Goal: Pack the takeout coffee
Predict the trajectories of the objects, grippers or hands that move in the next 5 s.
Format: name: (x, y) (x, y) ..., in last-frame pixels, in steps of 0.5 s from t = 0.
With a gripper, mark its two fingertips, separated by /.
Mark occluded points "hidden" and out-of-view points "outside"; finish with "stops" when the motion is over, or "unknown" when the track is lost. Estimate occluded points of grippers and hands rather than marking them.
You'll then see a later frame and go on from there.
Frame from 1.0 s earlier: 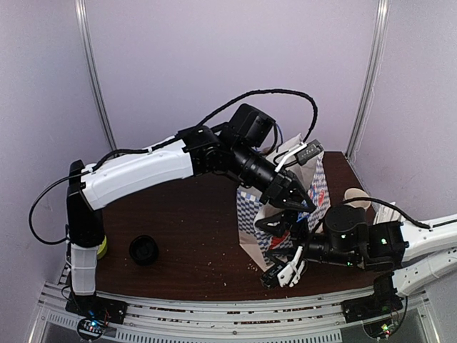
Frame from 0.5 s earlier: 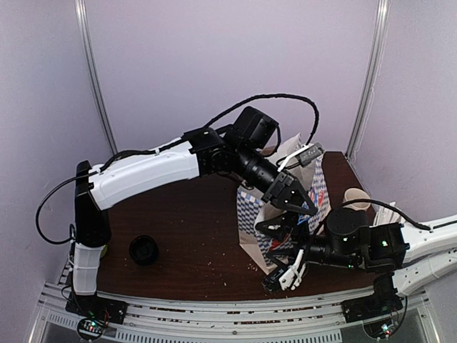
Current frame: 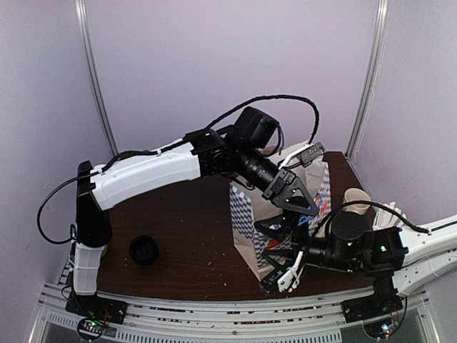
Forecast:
blue checkered paper bag: (280, 209) (289, 210) (298, 212) (300, 213) (277, 199) (251, 203) (240, 196) (218, 201) (219, 209) (221, 212) (224, 211)
robot's left gripper: (318, 214)/(318, 214) (321, 207)/(321, 207) (320, 206)/(320, 206) (327, 190)/(327, 190) (299, 177)/(299, 177) (267, 177)/(271, 180) (257, 171)/(269, 182) (244, 164)/(256, 176) (243, 181)/(253, 194) (248, 183)/(254, 196) (248, 181)/(253, 194)
robot's right gripper: (260, 258)/(252, 230) (252, 255)/(252, 222) (245, 250)/(246, 230) (242, 275)/(234, 246) (256, 284)/(249, 255) (255, 271)/(258, 233) (258, 243)/(275, 197) (253, 216)/(281, 172) (268, 164)/(299, 143) (247, 155)/(270, 140) (243, 142)/(247, 139)

